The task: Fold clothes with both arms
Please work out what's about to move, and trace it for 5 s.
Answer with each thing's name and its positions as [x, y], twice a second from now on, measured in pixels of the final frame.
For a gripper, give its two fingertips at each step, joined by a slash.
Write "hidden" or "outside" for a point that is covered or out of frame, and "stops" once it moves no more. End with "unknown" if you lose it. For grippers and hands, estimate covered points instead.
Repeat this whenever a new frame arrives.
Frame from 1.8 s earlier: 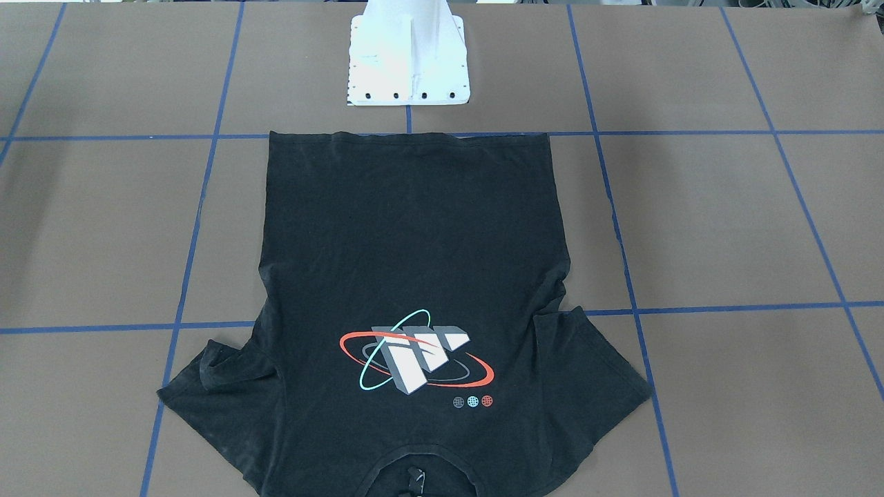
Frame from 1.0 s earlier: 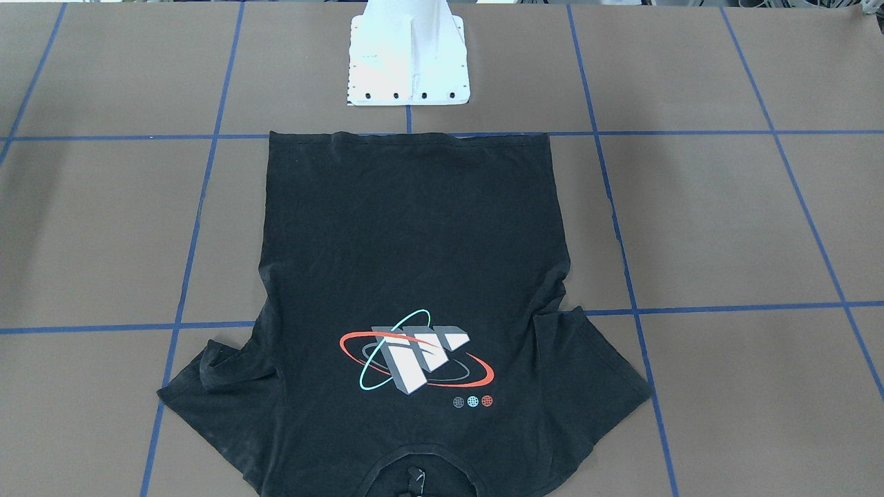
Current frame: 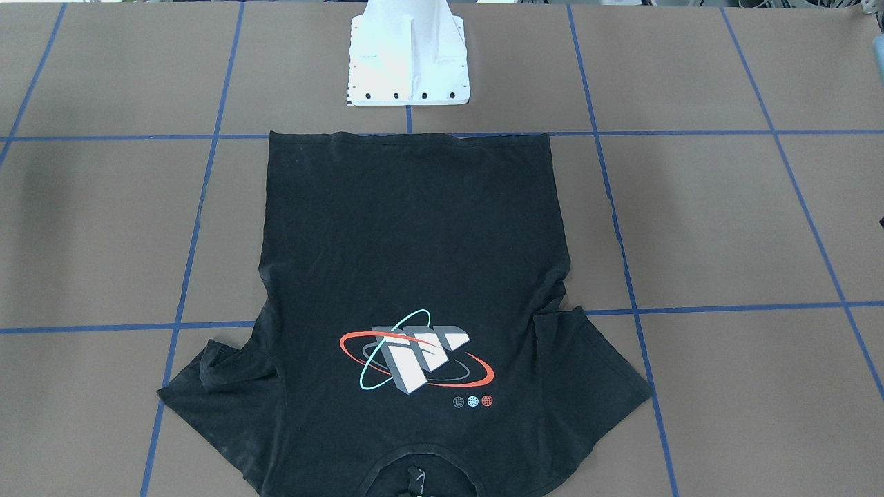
robot's left gripper: outside [852, 293]/[795, 283] [838, 339]/[784, 321] [810, 361]/[759, 349] [800, 368]/[750, 358] [792, 371]/[742, 363] stops
robot's right gripper: outside outside [11, 284]/outside [63, 313]/[3, 337] [137, 344]/[83, 364] [181, 368]/[134, 383] [196, 377]/[151, 393] [193, 382]/[151, 397] [188, 387]/[163, 396] [177, 395]/[176, 395] [185, 388]/[184, 388]

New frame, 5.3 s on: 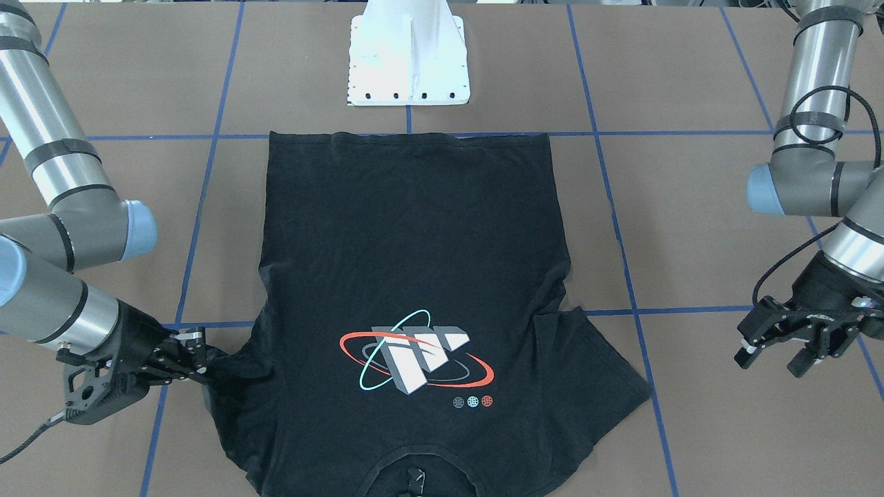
robot's left gripper: [790, 373]/[740, 364] [792, 373]/[742, 364] [793, 372]/[743, 363] [793, 373]/[742, 364] [792, 374]/[741, 365] [764, 377]/[716, 371] [684, 387]/[641, 386] [674, 397]/[632, 399] [657, 392]/[619, 393] stops
robot's right gripper: [214, 376]/[213, 376] [305, 358]/[305, 358] [344, 407]/[343, 407] [349, 426]/[349, 426] [353, 430]/[312, 438] [326, 435]/[268, 444] [295, 405]/[240, 414] [294, 391]/[241, 401] stops

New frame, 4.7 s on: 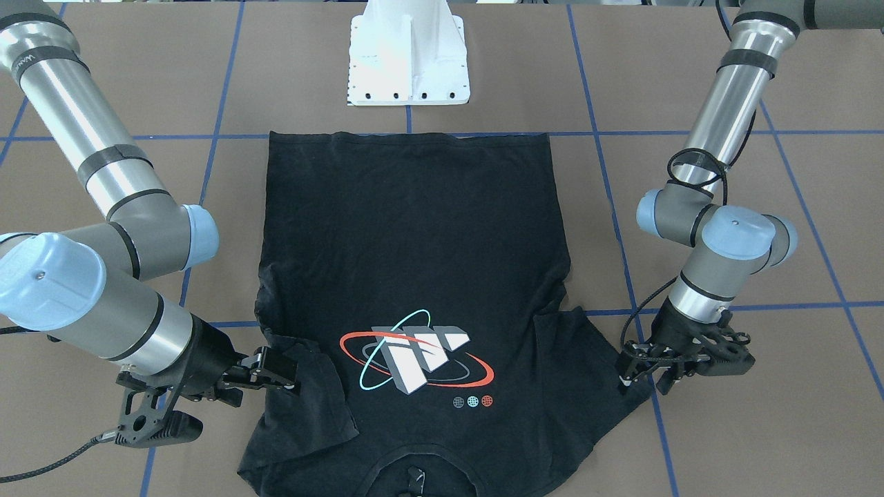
robot's left gripper: [658, 391]/[622, 393] [657, 391]/[621, 393] [654, 392]/[622, 393] [654, 392]/[622, 393] [654, 392]/[622, 393] [655, 392]/[623, 393] [649, 394]/[627, 395] [636, 396]/[636, 396] [616, 383]/[615, 383] [562, 368]/[561, 368] [502, 388]/[501, 388]

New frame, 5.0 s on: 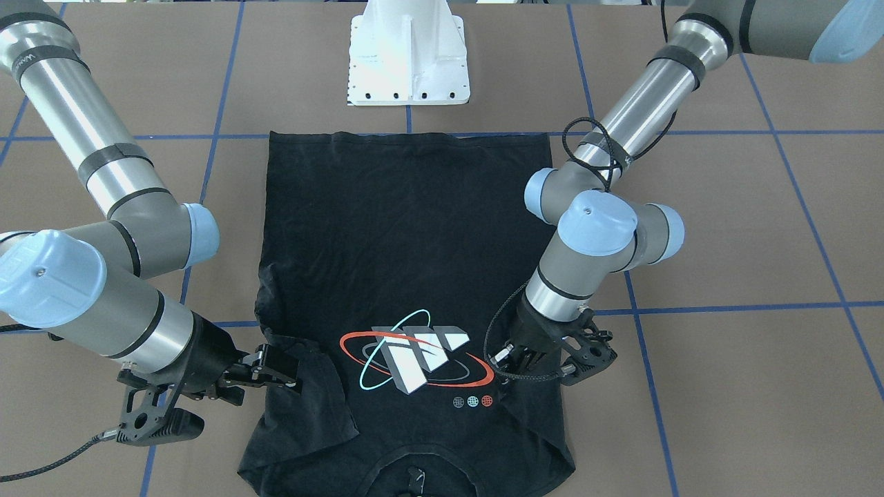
robot's left gripper: [503, 387]/[502, 387] [466, 388]/[466, 389] [450, 388]/[450, 388] [452, 392]/[449, 393] [464, 359]/[429, 370] [530, 290]/[493, 294] [592, 229]/[553, 227] [603, 216]/[565, 213] stops
robot's right gripper: [299, 389]/[245, 398] [296, 388]/[243, 397] [291, 388]/[238, 397] [291, 388]/[238, 397] [291, 384]/[239, 391] [261, 320]/[216, 324] [265, 228]/[228, 231] [277, 152]/[240, 158] [290, 129]/[253, 136] [292, 127]/[265, 132] [292, 127]/[266, 131]

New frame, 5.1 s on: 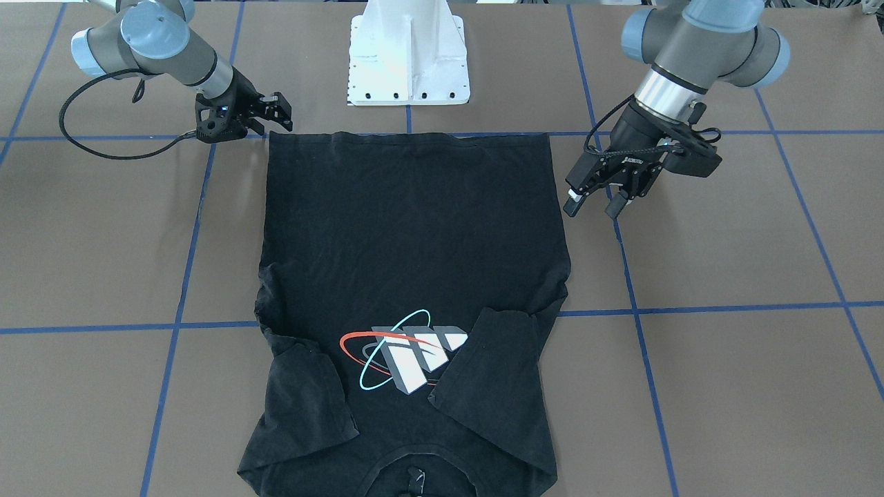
robot's left gripper: [608, 217]/[569, 215] [608, 217]/[570, 215] [608, 217]/[570, 215] [608, 218]/[569, 215] [608, 217]/[569, 215] [608, 217]/[569, 215] [607, 217]/[569, 215] [606, 208]/[568, 206] [569, 167]/[534, 166] [552, 143]/[519, 146] [557, 135]/[526, 137]
robot's right gripper: [292, 128]/[266, 132] [290, 130]/[266, 133] [287, 132]/[269, 134] [286, 133]/[268, 135] [285, 133]/[267, 135] [280, 135]/[277, 135] [281, 133]/[281, 133] [279, 129]/[279, 129] [278, 121]/[277, 121] stops

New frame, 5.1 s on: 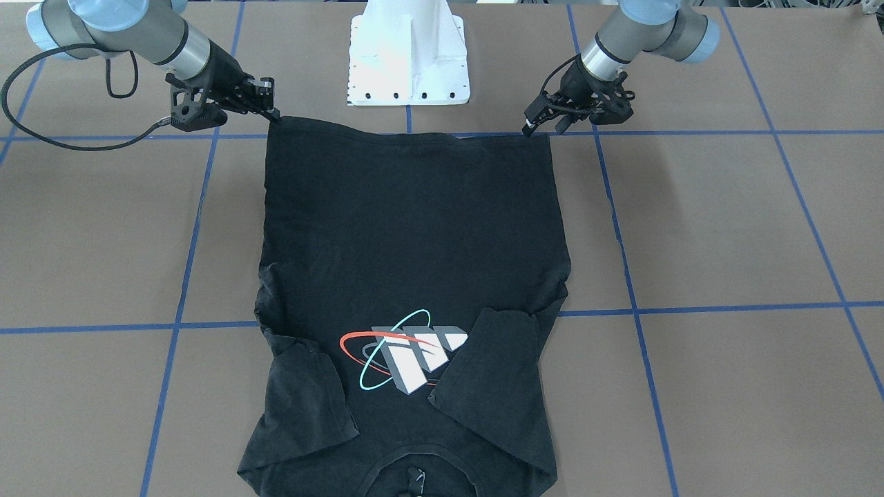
black printed T-shirt: [406, 316] [406, 316] [406, 315] [406, 315] [406, 315] [406, 315] [406, 315] [406, 315] [405, 308] [400, 283] [385, 232]
robot's left gripper: [555, 134]/[525, 135] [548, 132]/[517, 135] [549, 134]/[519, 137] [549, 134]/[519, 137] [545, 134]/[518, 136] [544, 134]/[518, 137] [537, 136]/[517, 137] [531, 137]/[522, 138] [526, 134]/[526, 134] [533, 110]/[533, 110] [530, 71]/[529, 71]
robot's right gripper: [278, 118]/[278, 118] [275, 116]/[275, 116] [273, 115]/[273, 115] [273, 115]/[272, 115] [272, 115]/[272, 115] [271, 115]/[271, 116] [271, 116]/[270, 116] [270, 116]/[269, 116] [269, 115]/[268, 115] [256, 92]/[256, 92] [233, 40]/[232, 40]

